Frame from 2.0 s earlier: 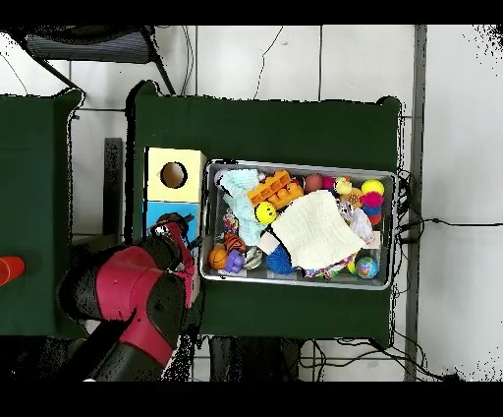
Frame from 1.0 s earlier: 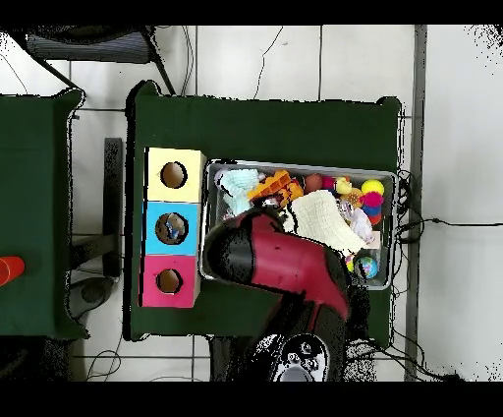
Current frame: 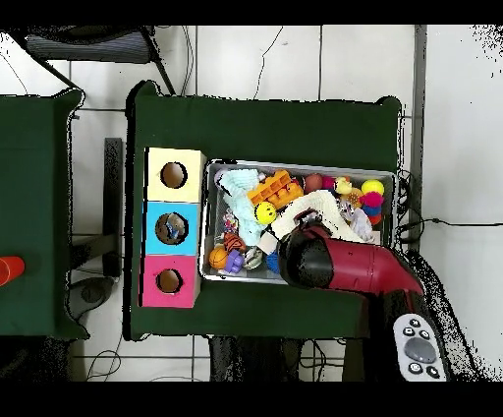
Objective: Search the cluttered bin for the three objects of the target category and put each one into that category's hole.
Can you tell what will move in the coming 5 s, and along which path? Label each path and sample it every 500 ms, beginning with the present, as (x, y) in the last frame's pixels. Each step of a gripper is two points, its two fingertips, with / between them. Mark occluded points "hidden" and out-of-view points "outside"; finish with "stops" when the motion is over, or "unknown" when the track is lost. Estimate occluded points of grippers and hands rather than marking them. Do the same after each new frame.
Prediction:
cream knitted cloth: (316, 230) (316, 230) (314, 230) (308, 229) (291, 228) (271, 227) (259, 227) (254, 226) (250, 227) stops
gripper: (313, 216)/(321, 229) (301, 233)/(310, 245) (304, 230)/(310, 238) (296, 228)/(296, 228) (288, 230)/(288, 230) (279, 226)/(279, 226) (266, 227)/(266, 227) (260, 230)/(263, 233) (256, 224)/(268, 239) (271, 212)/(283, 227) (304, 206)/(314, 220)

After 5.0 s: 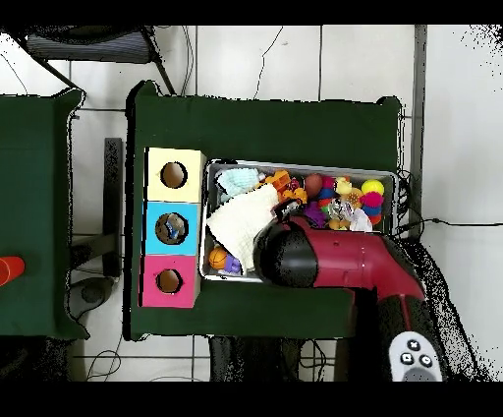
gripper: (299, 205)/(309, 219) (301, 214)/(311, 226) (295, 221)/(306, 231) (303, 215)/(314, 225) (316, 216)/(327, 227) (326, 224)/(336, 235) (327, 236)/(336, 247) (328, 235)/(337, 246) (330, 237)/(338, 245) (327, 235)/(334, 242) (336, 227)/(336, 227)

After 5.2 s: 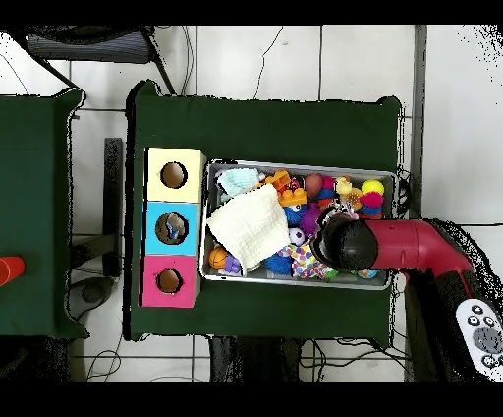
gripper: (338, 222)/(338, 222) (334, 215)/(334, 215) (308, 212)/(308, 212) (292, 205)/(305, 216) (288, 199)/(301, 210) (287, 197)/(300, 207) (285, 200)/(298, 209) (275, 206)/(289, 213) (281, 216)/(295, 221) (287, 216)/(301, 222) (285, 218)/(299, 223)

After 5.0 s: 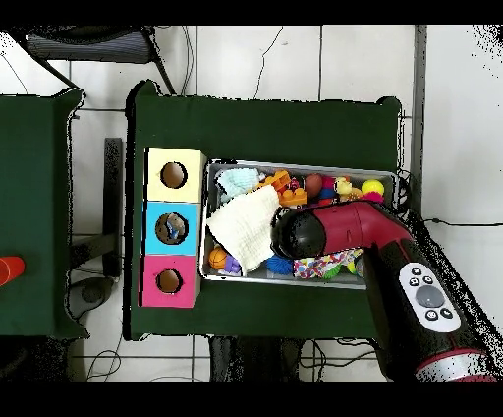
gripper: (285, 218)/(299, 223) (279, 226)/(293, 231) (284, 221)/(298, 225) (291, 226)/(302, 228) (298, 225)/(304, 226) (295, 226)/(301, 228) (291, 224)/(298, 226) (291, 224)/(297, 226) (290, 222)/(297, 224) (292, 214)/(298, 216) (291, 207)/(297, 210)

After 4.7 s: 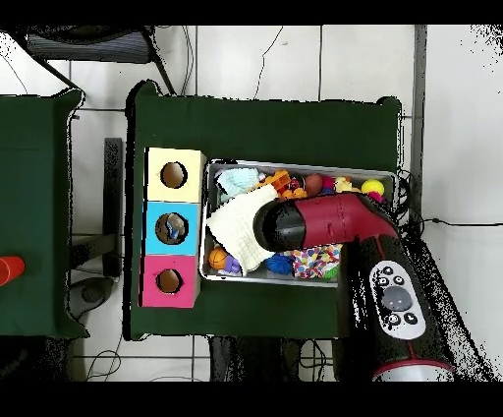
gripper: (293, 210)/(299, 212) (285, 208)/(292, 211) (261, 204)/(268, 208) (235, 205)/(242, 208) (215, 213)/(223, 217) (191, 226)/(198, 230) (176, 223)/(182, 227) (180, 210)/(187, 214) (179, 205)/(185, 209) (169, 205)/(175, 210) (168, 205)/(175, 210)

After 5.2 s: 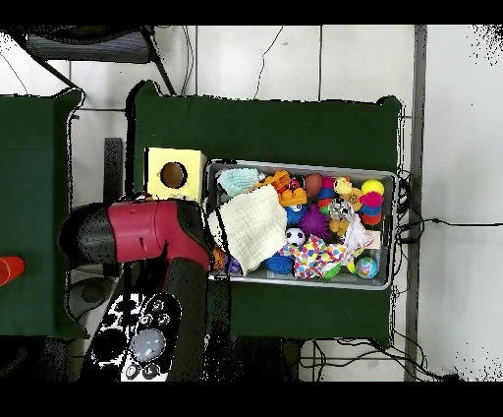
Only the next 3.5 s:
small blue and white toy: hidden (184, 215) (181, 217) (177, 219) (176, 220) (175, 224) hidden hidden
gripper: (172, 205)/(178, 210) (178, 213)/(183, 217) (173, 217)/(179, 221) (166, 218)/(172, 223) (165, 219)/(170, 224) (163, 225)/(170, 231) (159, 224)/(171, 236) (171, 222)/(182, 235)

